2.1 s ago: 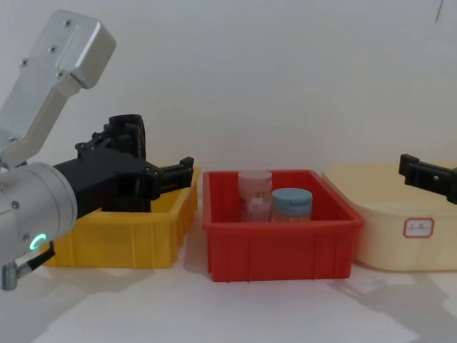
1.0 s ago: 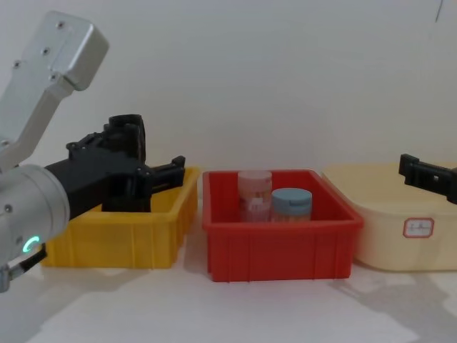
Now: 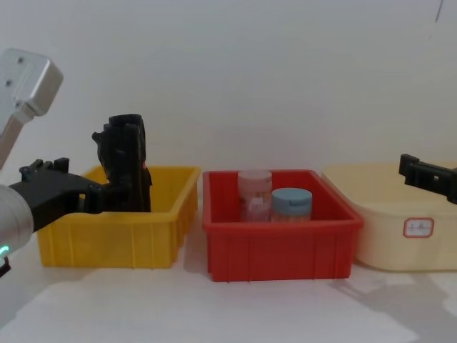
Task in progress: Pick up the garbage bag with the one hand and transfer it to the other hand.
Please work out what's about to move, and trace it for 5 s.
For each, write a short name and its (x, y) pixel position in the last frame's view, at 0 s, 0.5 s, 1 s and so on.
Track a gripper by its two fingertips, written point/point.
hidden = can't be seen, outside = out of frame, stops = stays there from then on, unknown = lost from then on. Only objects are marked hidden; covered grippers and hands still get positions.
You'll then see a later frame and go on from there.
black garbage bag roll: (123, 187) (123, 187) (123, 187) (125, 187) (131, 175) (158, 147) (198, 114) (269, 97) (335, 94) (400, 94) (433, 95)
robot's left gripper: (69, 160)/(128, 179) (80, 162)/(136, 177) (97, 151)/(150, 164) (116, 153)/(157, 160) (129, 148)/(153, 152) (156, 112)/(176, 117) (209, 80)/(228, 86) (281, 59)/(301, 66) (364, 53)/(386, 59) (446, 49)/outside outside

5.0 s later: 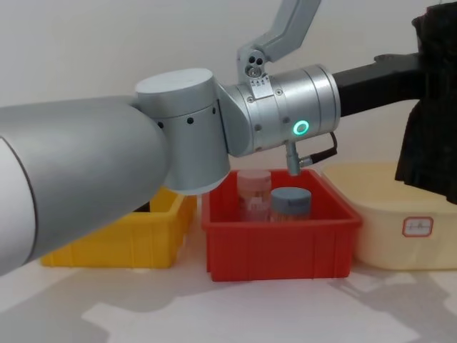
black garbage bag roll: (433, 95) (438, 97) (439, 98) (439, 99) (441, 98) (449, 98) (454, 99) hidden (456, 154) (452, 178) (447, 202)
robot's left gripper: outside outside outside outside outside outside (455, 50)/outside (455, 50)/outside (454, 50)/outside (414, 43)/outside (348, 34)/(409, 45)
robot's right gripper: (401, 167)/outside (401, 167)/outside (399, 164)/outside (398, 159)/outside (410, 152)/(452, 148) (415, 148)/(451, 145) (439, 151)/outside outside outside outside (431, 99)/outside

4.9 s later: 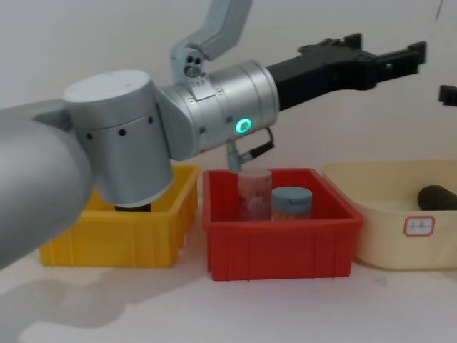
jar with blue lid: (291, 219) (291, 219) (291, 219) (291, 219) (291, 219) (291, 219) (291, 219) (290, 218) (289, 216) (295, 204) (329, 150)
robot's left gripper: (361, 35)/(423, 46) (292, 26)/(352, 39) (223, 12)/(285, 28) outside/(213, 14) outside/(176, 4) outside/(164, 1) outside stops
robot's right gripper: (442, 95)/outside (398, 124)/(452, 118) (371, 141)/(423, 135) (339, 149)/(389, 141) (304, 170)/(349, 158) (287, 187)/(331, 173) (277, 196)/(320, 180) (268, 204)/(311, 188) (269, 206)/(301, 194) (271, 192)/(299, 183) (306, 130)/(335, 121)

